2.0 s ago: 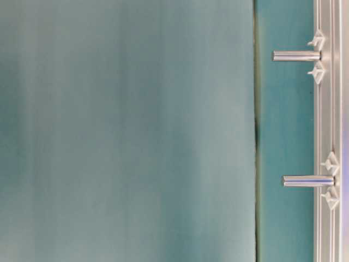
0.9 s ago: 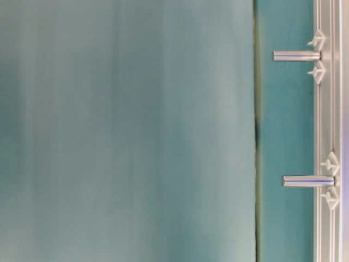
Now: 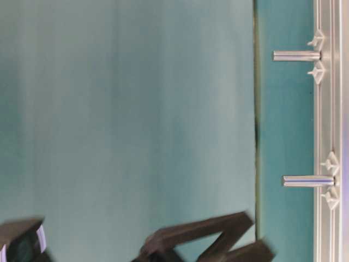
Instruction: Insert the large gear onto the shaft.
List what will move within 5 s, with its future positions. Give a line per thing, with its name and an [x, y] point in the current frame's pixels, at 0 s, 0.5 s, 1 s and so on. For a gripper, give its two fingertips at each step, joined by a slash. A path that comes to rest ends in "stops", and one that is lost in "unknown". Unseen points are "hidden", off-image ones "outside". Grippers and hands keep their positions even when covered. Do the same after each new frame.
robot's left gripper: [231, 208]/[243, 249] [311, 189]/outside outside outside outside outside outside outside outside outside outside

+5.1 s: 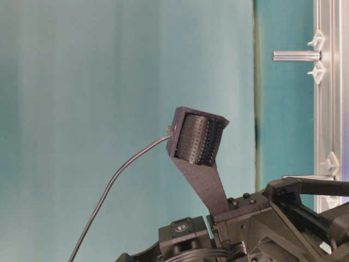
large blue gear: hidden hidden [347, 170] [267, 122] [247, 87] [268, 61] [277, 53] [275, 56] [275, 55] [274, 55] [272, 55]
robot's left gripper: outside outside [316, 163]/outside [218, 111]/[240, 123] [209, 74]/[233, 80] [234, 52]/[262, 55] [234, 46]/[261, 46] [234, 53]/[260, 54] [233, 51]/[259, 51] [234, 50]/[260, 50] [230, 45]/[259, 45]

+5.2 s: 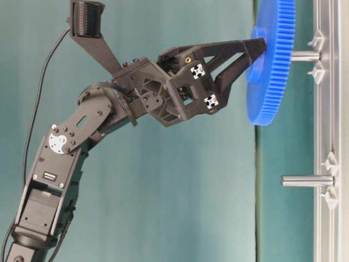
large blue gear: [271, 55] [274, 54] [276, 53] [275, 55] [274, 55] [280, 55] [306, 56] [311, 56] stops
robot's left gripper: [228, 44]/[256, 43] [237, 51]/[265, 52] [242, 51]/[272, 54] [235, 50]/[263, 52] [236, 53]/[264, 55] [225, 43]/[252, 43] [227, 45]/[254, 46] [233, 64]/[259, 66] [198, 97]/[217, 102] [172, 136]/[184, 142] [138, 185]/[143, 204]

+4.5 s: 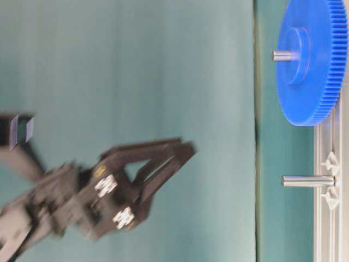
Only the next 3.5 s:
robot's left gripper: [171, 137]/[182, 143] [137, 185]/[142, 205] [105, 211]/[102, 232] [101, 220]/[97, 244] [106, 223]/[103, 250] [107, 224]/[104, 252] [108, 224]/[105, 252] [110, 220]/[108, 247]

